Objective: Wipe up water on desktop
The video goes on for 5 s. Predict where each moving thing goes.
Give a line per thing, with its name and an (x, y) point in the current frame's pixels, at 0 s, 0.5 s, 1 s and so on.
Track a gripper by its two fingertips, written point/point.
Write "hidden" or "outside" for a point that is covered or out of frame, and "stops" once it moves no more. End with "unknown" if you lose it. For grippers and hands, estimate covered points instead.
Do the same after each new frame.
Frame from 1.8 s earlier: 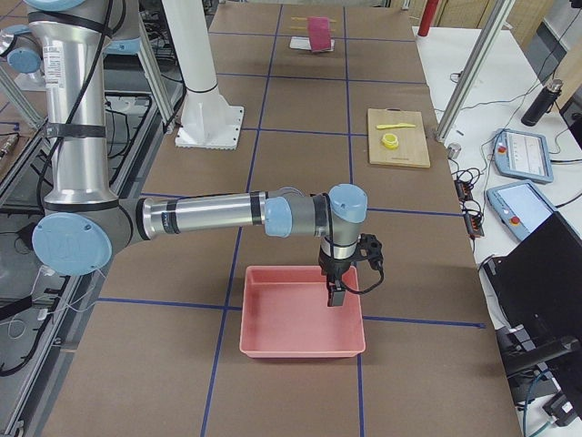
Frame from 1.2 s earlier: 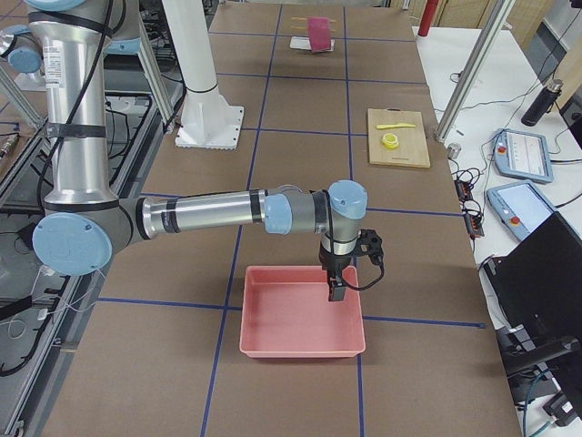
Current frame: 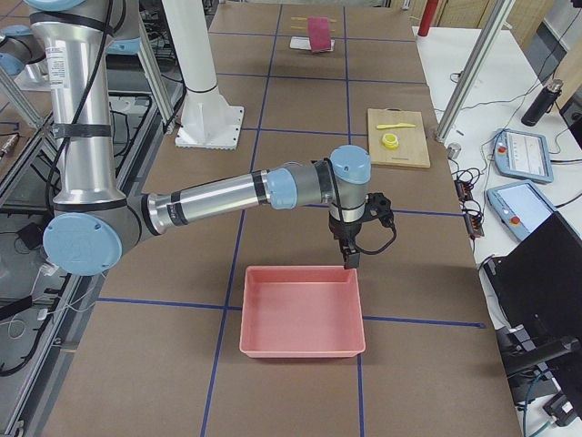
robot's left gripper: outside outside outside/(339, 0) (333, 6)/(331, 11) (327, 11)/(324, 16) (325, 15)/(323, 19) (324, 19)/(322, 22) stops

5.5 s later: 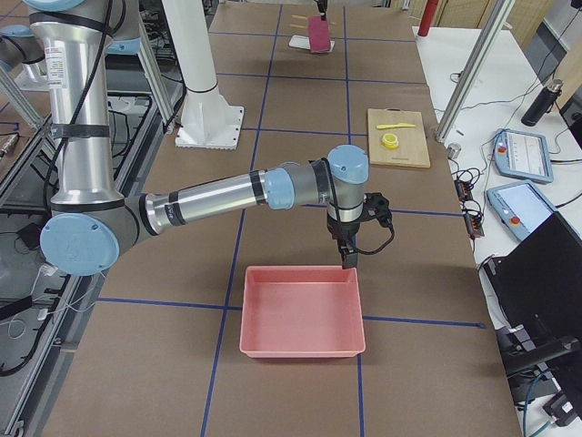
pink cloth: (319, 34) (324, 31) (328, 29) (336, 26) (349, 22) (356, 32) (354, 48) (346, 60) (337, 73) (334, 78) (333, 79)
robot's left gripper: (323, 22)/(322, 23) (324, 21)/(324, 21) (328, 18)/(328, 18) (341, 12)/(341, 12) (354, 7)/(354, 7) (358, 15)/(358, 15) (362, 38)/(362, 38) (357, 55)/(357, 55) (344, 61)/(345, 61) (336, 62)/(337, 62) (337, 64)/(338, 64)
robot's right gripper: (337, 239)/(346, 266) (337, 239)/(346, 266) (337, 239)/(346, 266) (339, 232)/(350, 259) (344, 206)/(357, 230) (345, 172)/(359, 194) (345, 146)/(359, 165) (339, 117)/(353, 132) (331, 102)/(345, 114) (324, 98)/(338, 109) (315, 93)/(330, 105)

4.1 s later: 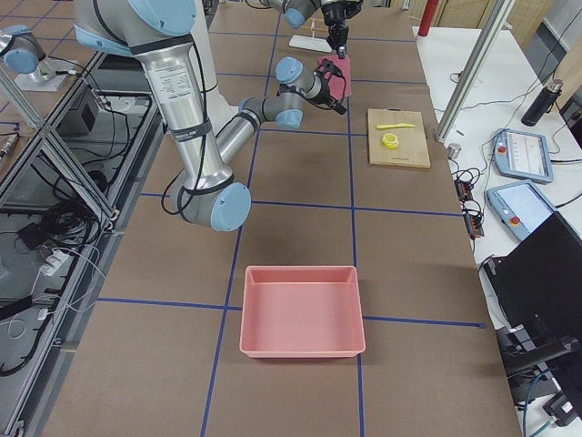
pink cloth: (335, 76) (334, 78) (332, 79) (331, 79) (330, 78) (329, 76) (328, 76) (328, 76) (328, 76) (330, 84) (336, 102)
robot's right gripper: (330, 100)/(344, 112) (320, 96)/(335, 107) (314, 93)/(329, 105) (311, 95)/(325, 106) (312, 97)/(324, 107) (317, 100)/(322, 104) (316, 98)/(322, 104) (317, 100)/(321, 104) (319, 102)/(319, 102) (319, 100)/(320, 100) (324, 100)/(325, 100)

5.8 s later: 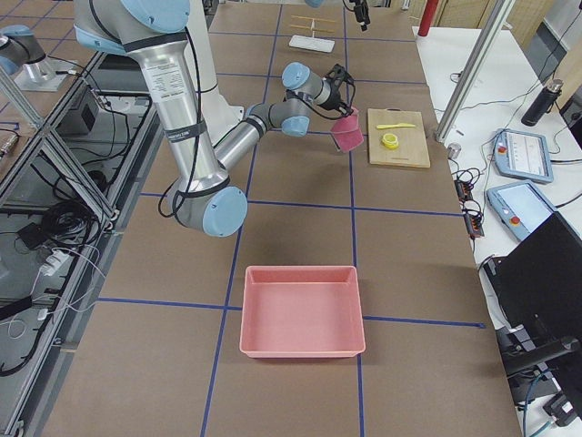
pink cloth: (346, 131) (357, 149) (355, 190) (352, 232) (345, 218) (338, 201) (333, 182) (331, 160) (331, 154) (332, 165) (335, 190)
robot's left gripper: (367, 27)/(364, 33) outside outside outside stops
robot's right gripper: (351, 112)/(351, 113) (365, 135)/(366, 136) (368, 176)/(368, 177) (357, 215)/(357, 215) (344, 201)/(344, 202) (340, 181)/(340, 181) (329, 163)/(329, 164) (329, 137)/(328, 137) (329, 135)/(329, 135) (333, 169)/(333, 169) (339, 203)/(339, 203)

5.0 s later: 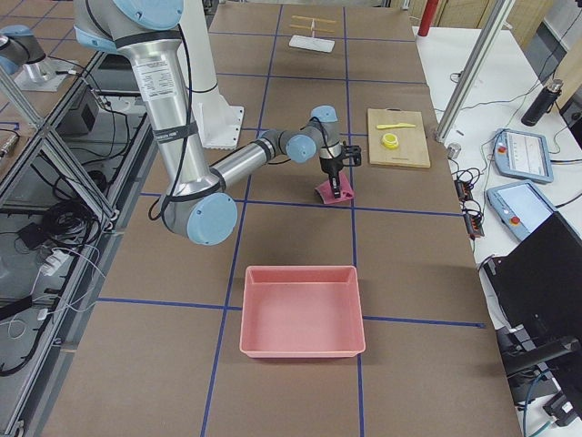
pink cloth: (335, 189) (337, 189) (336, 159) (337, 139) (340, 151) (339, 175) (337, 196) (331, 205) (314, 215) (297, 225) (290, 243)
robot's right gripper: (338, 202)/(338, 203) (336, 172)/(336, 172) (329, 128)/(329, 128) (331, 118)/(331, 118) (331, 146)/(331, 146) (334, 179)/(334, 179) (332, 206)/(332, 206) (334, 186)/(334, 186) (337, 151)/(337, 152) (308, 182)/(309, 183) (274, 221)/(275, 222)

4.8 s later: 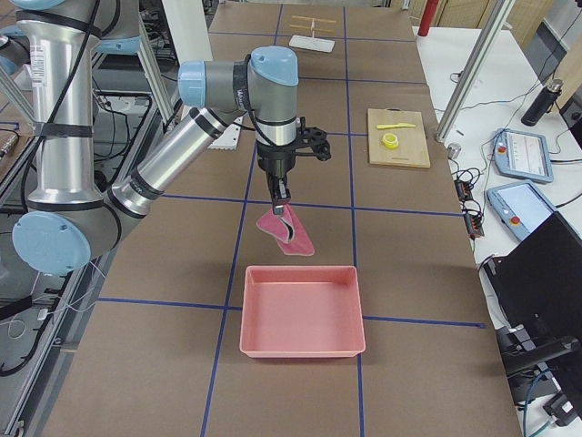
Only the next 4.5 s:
pink cloth: (286, 231) (296, 266) (292, 288) (281, 302) (274, 310) stops
robot's right gripper: (280, 211)/(280, 212) (283, 252)/(283, 252) (272, 286)/(272, 287) (273, 279)/(276, 289) (284, 265)/(293, 294) (302, 287)/(310, 318) (337, 282)/(345, 316) (327, 301)/(335, 333) (326, 299)/(333, 330) (329, 297)/(338, 328)

